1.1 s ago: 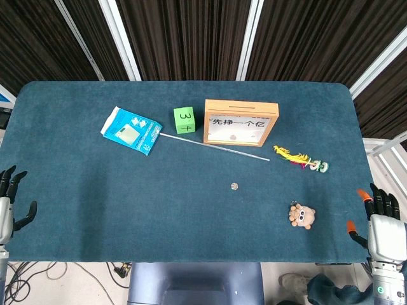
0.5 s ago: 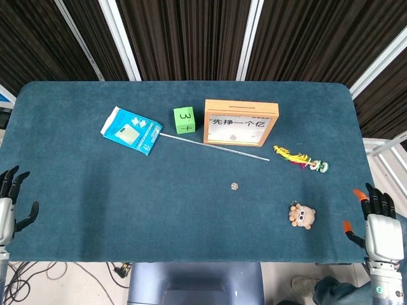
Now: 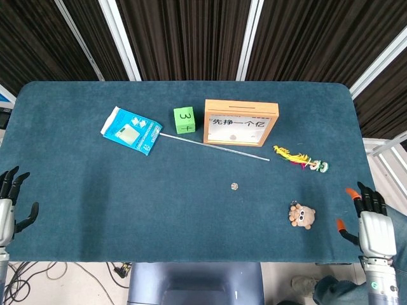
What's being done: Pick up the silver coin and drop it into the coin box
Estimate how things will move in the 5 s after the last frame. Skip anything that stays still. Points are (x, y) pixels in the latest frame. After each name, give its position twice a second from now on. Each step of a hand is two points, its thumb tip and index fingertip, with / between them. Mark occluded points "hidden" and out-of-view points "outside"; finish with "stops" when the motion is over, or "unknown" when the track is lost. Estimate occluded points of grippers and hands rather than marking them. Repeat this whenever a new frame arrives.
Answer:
silver coin: (235, 186) (235, 186) (235, 186) (235, 186) (235, 186) (235, 186) (236, 187) (239, 190) (241, 190) (248, 180) (263, 152)
right robot hand: (338, 220)/(347, 189) (302, 199)/(300, 175) (268, 193)/(265, 172) (252, 195)/(249, 179) (238, 194)/(235, 180) (234, 194)/(231, 183) (236, 192)/(234, 186) (237, 191)/(238, 188) (239, 190)/(241, 188) (247, 181)/(248, 178) (261, 152)/(263, 150)

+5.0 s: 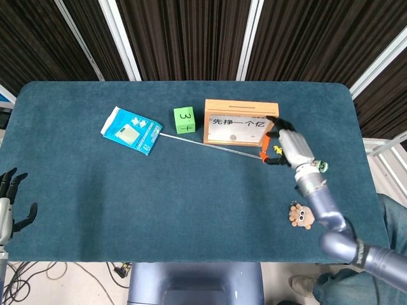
silver coin: (263, 152) (259, 114) (253, 100) (253, 100) (249, 102) (248, 104) (246, 106) (245, 106) (242, 118) (236, 135) (235, 137)
right robot hand: (261, 152)/(263, 150) (259, 116)/(261, 112) (252, 102)/(255, 98) (252, 100)/(255, 98) (249, 103)/(251, 100) (248, 105)/(250, 102) (246, 106)/(247, 103) (247, 106)/(246, 104) (248, 104)/(245, 101) (253, 102)/(248, 95) (277, 123)/(271, 104)

